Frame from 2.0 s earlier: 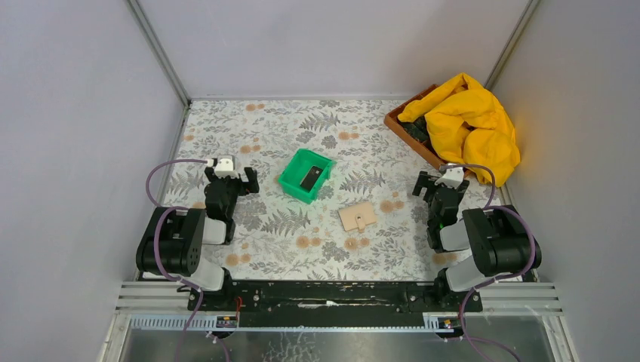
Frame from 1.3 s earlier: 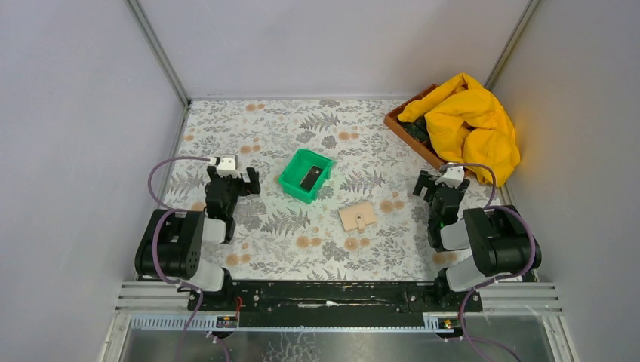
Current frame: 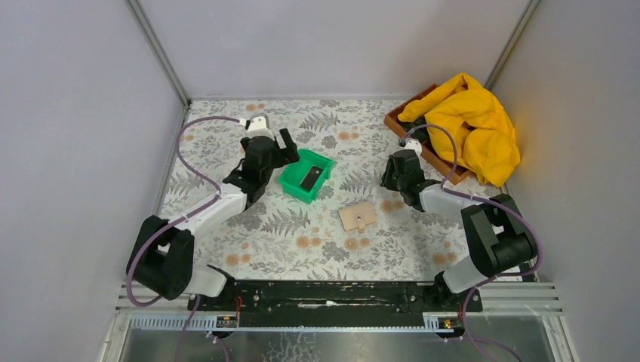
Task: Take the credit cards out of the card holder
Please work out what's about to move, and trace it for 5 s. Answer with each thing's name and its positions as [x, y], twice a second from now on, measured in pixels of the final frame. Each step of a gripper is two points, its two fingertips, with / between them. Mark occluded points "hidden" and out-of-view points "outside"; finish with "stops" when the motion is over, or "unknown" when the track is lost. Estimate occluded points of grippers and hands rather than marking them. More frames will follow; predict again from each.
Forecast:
green plastic bin: [306, 175] [306, 175] [306, 175] [308, 172] [311, 170] [313, 167] [323, 170] stops
robot's left gripper: [272, 150]/[295, 145] [293, 159]/[297, 159] [283, 161]/[292, 162] [287, 163]/[288, 163] [293, 163]/[294, 163] [292, 170]/[293, 169] [299, 162]/[305, 159] [286, 159]/[310, 155] [289, 138]/[309, 136] [286, 153]/[306, 153] [278, 168]/[298, 168]
robot's right gripper: [383, 177]/[389, 178] [377, 178]/[389, 180] [376, 179]/[388, 181] [376, 179]/[388, 181] [375, 179]/[388, 181] [375, 179]/[388, 181] [375, 179]/[388, 181] [360, 179]/[369, 178] [354, 181]/[354, 181] [345, 186]/[345, 186] [342, 185]/[342, 185]

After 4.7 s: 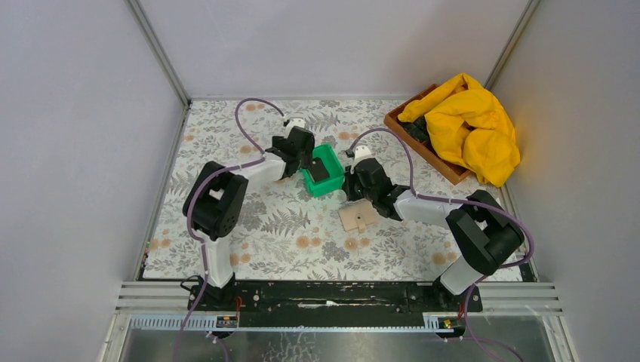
green plastic bin: [322, 170] [319, 174] [316, 176] [316, 176] [314, 176] [311, 177] [313, 179] [312, 178] [309, 173] stops
black card: [317, 170] [314, 174] [311, 177] stops
robot's left gripper: [281, 159]/[301, 159] [281, 174]/[302, 175] [280, 167]/[301, 167] [272, 162]/[293, 161] [270, 168]/[291, 167] [268, 178]/[289, 177] [279, 195]/[299, 194] [283, 196]/[304, 193] [278, 194]/[302, 190] [281, 192]/[302, 192] [312, 169]/[312, 169]
robot's right gripper: [343, 186]/[343, 186] [341, 185]/[341, 185] [332, 185]/[332, 185] [318, 173]/[318, 173] [328, 171]/[328, 171] [329, 164]/[329, 164] [320, 157]/[320, 157] [311, 153]/[311, 153] [304, 150]/[305, 150] [355, 154]/[360, 153] [366, 194]/[370, 193]

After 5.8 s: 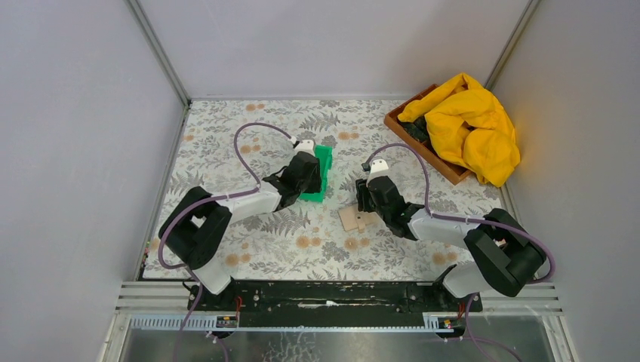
green plastic bin: [311, 173] [311, 173] [310, 173] [310, 173] [304, 171] [288, 166] [282, 166] stops
black card: [311, 181] [310, 181] [310, 181] [310, 181] [304, 179] [289, 174] [283, 174] hidden [283, 174] stops
robot's left gripper: [311, 179]/[320, 180] [297, 148]/[312, 149] [287, 151]/[299, 153] [289, 158]/[294, 158] [285, 158]/[288, 158] [265, 157]/[269, 157] [252, 162]/[269, 160] [283, 152]/[288, 152] [333, 187]/[333, 187] [347, 199]/[347, 199] [353, 202]/[353, 202]
robot's right gripper: [357, 195]/[369, 192] [357, 195]/[369, 192] [357, 196]/[370, 193] [358, 197]/[370, 193] [358, 197]/[370, 194] [357, 198]/[370, 194] [357, 197]/[370, 193] [360, 194]/[368, 193] [358, 200]/[374, 197] [360, 210]/[377, 206] [356, 214]/[372, 209]

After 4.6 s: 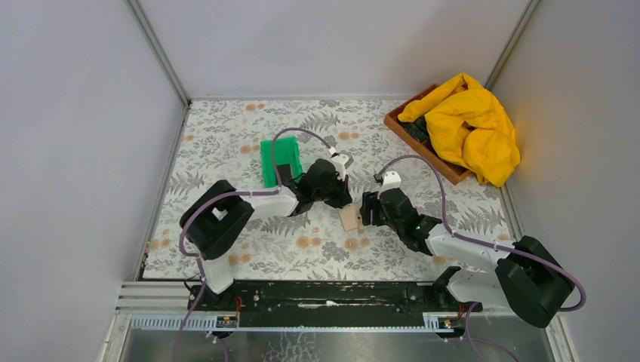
beige card holder: [357, 216] [357, 216] [357, 216] [359, 217] [365, 217] [368, 217] [369, 218] [369, 217] stops
robot's left gripper: [351, 199]/[351, 199] [353, 201]/[353, 201] [353, 200]/[353, 200] [353, 200]/[353, 200] [354, 202]/[354, 202] [353, 207]/[353, 207] [357, 209]/[358, 209] [363, 212]/[363, 212] stops
robot's right gripper: [360, 210]/[378, 206] [353, 214]/[370, 209] [356, 214]/[365, 211] [360, 212]/[361, 212] [369, 211]/[370, 210] [371, 214]/[373, 214] [370, 215]/[372, 215] [370, 214]/[372, 213] [368, 215]/[369, 214] [371, 217]/[373, 217] [373, 225]/[381, 223]

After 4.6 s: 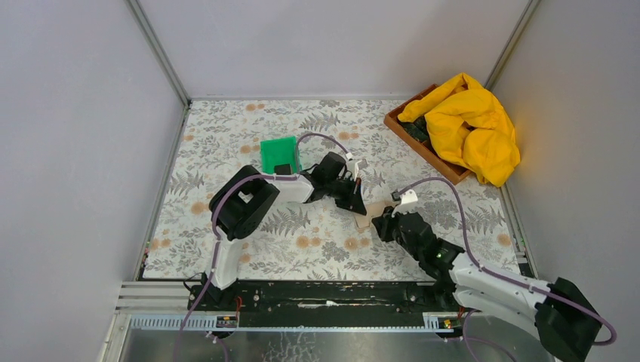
robot's left gripper: [364, 209]/[364, 209] [363, 209]/[363, 209] [363, 208]/[363, 208] [363, 208]/[363, 208] [363, 208]/[363, 208] [363, 208]/[363, 208] [363, 208]/[363, 208] [363, 208]/[363, 208] [362, 208]/[362, 208] [359, 208]/[362, 209] [346, 208]/[354, 215]

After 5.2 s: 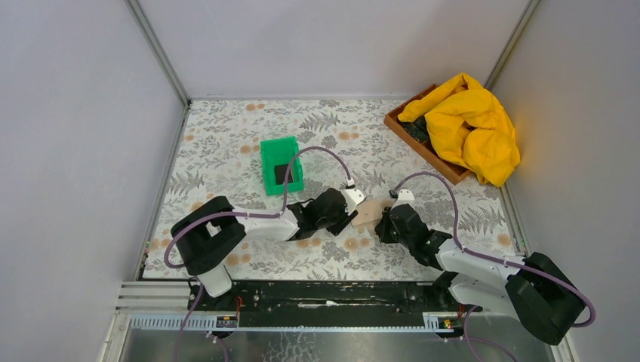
beige card holder: [370, 212] [373, 213] [374, 213] [372, 213] [371, 214] [364, 212] [354, 208] hidden hidden hidden hidden
robot's left gripper: [340, 215]/[346, 222] [350, 215]/[358, 226] [352, 216]/[360, 228] [359, 221]/[359, 221] [360, 217]/[360, 217] [358, 201]/[358, 201] [341, 197]/[341, 197] [335, 201]/[335, 201] [330, 209]/[330, 209] [329, 214]/[336, 214] [329, 221]/[353, 228]
robot's right gripper: [376, 228]/[376, 228] [377, 229]/[377, 229] [377, 229]/[377, 229] [378, 230]/[378, 230] [380, 226]/[380, 226] [383, 223]/[383, 223] [381, 223]/[381, 223] [360, 216]/[361, 216] [337, 202]/[338, 202] [325, 201]/[326, 201] [322, 204]/[323, 204]

